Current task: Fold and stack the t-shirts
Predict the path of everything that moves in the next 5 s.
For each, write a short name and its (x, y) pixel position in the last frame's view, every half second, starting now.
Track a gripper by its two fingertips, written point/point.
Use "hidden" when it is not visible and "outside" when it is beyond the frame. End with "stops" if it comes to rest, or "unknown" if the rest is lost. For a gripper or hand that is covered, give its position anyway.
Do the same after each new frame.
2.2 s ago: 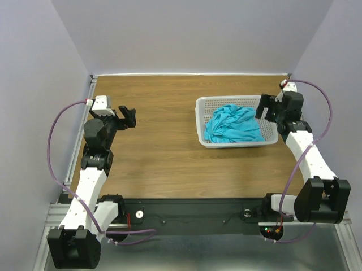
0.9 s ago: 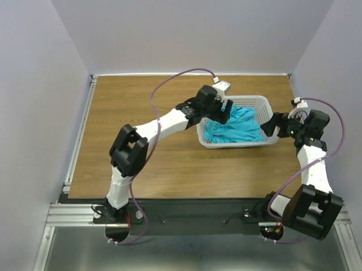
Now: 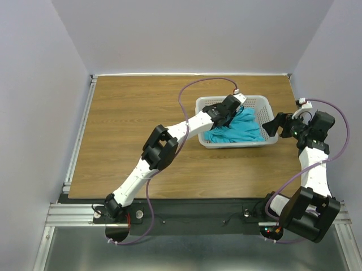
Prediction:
turquoise t-shirt: (233, 126) (228, 92) (175, 76) (171, 116) (173, 126) (174, 130) stops
white perforated plastic basket: (236, 121) (236, 121) (236, 121) (236, 121) (236, 121) (236, 121) (243, 119) (262, 111) (278, 102) (284, 96) (286, 94)
robot's left gripper: (226, 120)/(226, 120) (227, 68)/(227, 68) (177, 35)/(177, 35) (169, 93)/(169, 93) (155, 105)/(174, 108) (144, 117)/(162, 118) (141, 119)/(159, 119) stops
robot's right gripper: (263, 124)/(278, 123) (264, 124)/(279, 122) (264, 124)/(279, 122) (261, 126)/(276, 124) (257, 132)/(268, 122) (243, 151)/(243, 133) (235, 143)/(235, 141) (242, 123)/(243, 122) (251, 102)/(253, 102) (258, 97)/(260, 97) (251, 97)/(264, 95)

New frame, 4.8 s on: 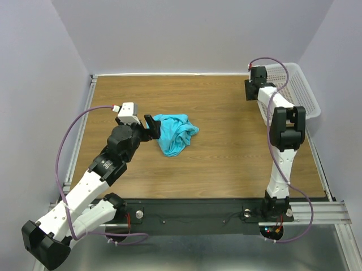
turquoise t-shirt: (174, 133) (174, 133) (174, 133) (174, 133) (171, 133) (167, 134) (168, 129) (176, 130) (187, 136) (194, 139) (194, 139)
robot's left gripper: (142, 121)/(160, 121) (145, 123)/(162, 123) (160, 138)/(174, 138) (160, 141)/(172, 140) (167, 140)/(167, 140) (167, 112)/(167, 112) (166, 104)/(166, 104) (175, 107)/(175, 107) (200, 127)/(208, 128) (154, 116)/(168, 114) (146, 137)/(158, 134)
robot's right gripper: (254, 98)/(261, 97) (249, 86)/(267, 84) (223, 121)/(231, 109) (204, 135)/(209, 123) (202, 135)/(207, 122) (198, 128)/(202, 115) (185, 132)/(188, 123) (207, 124)/(207, 124) (230, 127)/(238, 122) (216, 130)/(223, 122) (213, 128)/(220, 120)

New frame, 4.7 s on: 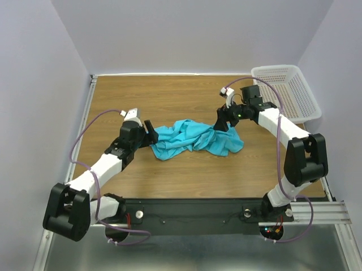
turquoise t-shirt: (194, 139) (194, 139) (194, 139) (193, 138) (190, 137) (186, 133) (180, 124) stops
robot's left gripper: (145, 137)/(158, 134) (148, 132)/(159, 130) (149, 135)/(159, 135) (156, 137)/(156, 137) (152, 107)/(152, 107) (146, 107)/(146, 107) (151, 78)/(151, 78) (139, 92)/(151, 92) (142, 102)/(150, 101) (146, 103)/(150, 102) (149, 107)/(149, 107)
robot's right gripper: (213, 128)/(220, 121) (213, 127)/(220, 120) (213, 127)/(220, 120) (213, 127)/(220, 120) (214, 125)/(222, 118) (217, 121)/(226, 114) (216, 121)/(225, 115) (216, 122)/(225, 115) (216, 122)/(225, 116) (216, 124)/(225, 117) (221, 121)/(229, 119)

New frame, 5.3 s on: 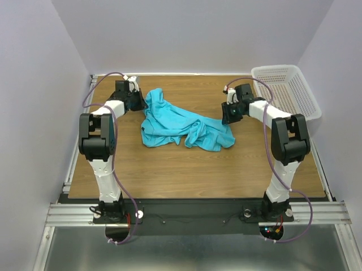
turquoise t-shirt: (182, 126) (179, 127) (178, 130) (178, 129) (182, 122) (182, 117) (182, 122) (183, 130) (184, 133) (184, 131) (185, 128)
robot's left gripper: (148, 106)/(148, 106) (133, 102)/(133, 102) (133, 109)/(133, 109) (132, 109)/(132, 109) (120, 102)/(120, 102) (111, 96)/(111, 96) (95, 87)/(95, 87) (89, 81)/(89, 81) (125, 104)/(125, 104) (129, 93)/(132, 91) (114, 95)/(126, 88)
robot's right gripper: (223, 123)/(225, 123) (240, 101)/(240, 101) (222, 121)/(230, 120) (220, 124)/(221, 124) (234, 97)/(234, 97) (245, 91)/(245, 91) (272, 55)/(272, 55) (263, 74)/(263, 74) (241, 97)/(241, 97) (234, 92)/(237, 91) (237, 108)/(248, 99)

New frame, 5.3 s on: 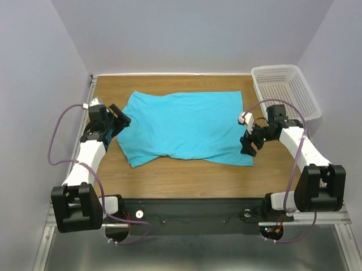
turquoise t-shirt: (186, 127) (186, 127) (186, 127) (186, 127) (186, 129) (187, 134) (189, 141) stops
robot's left gripper: (119, 128)/(130, 119) (124, 155)/(130, 147) (129, 157)/(130, 156) (130, 157)/(130, 157) (131, 157)/(131, 157) (128, 159)/(128, 159) (126, 162)/(126, 162) (120, 145)/(131, 138) (122, 114)/(132, 108) (123, 103)/(134, 99) (130, 108)/(139, 105)
robot's right gripper: (241, 152)/(246, 139) (243, 164)/(245, 154) (243, 163)/(245, 155) (245, 168)/(246, 159) (247, 163)/(247, 162) (259, 166)/(259, 166) (264, 172)/(264, 172) (252, 151)/(255, 143) (237, 109)/(245, 108) (237, 104)/(246, 103) (238, 103)/(247, 103)

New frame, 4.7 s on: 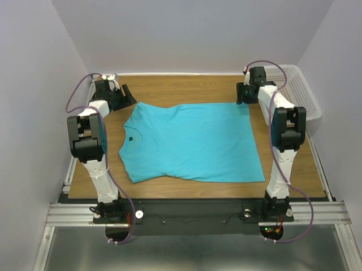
robot's left gripper: (126, 105)/(136, 102) (132, 107)/(141, 105) (137, 105)/(142, 104) (139, 105)/(139, 105) (139, 102)/(139, 102) (136, 102)/(136, 102) (131, 104)/(131, 104) stops

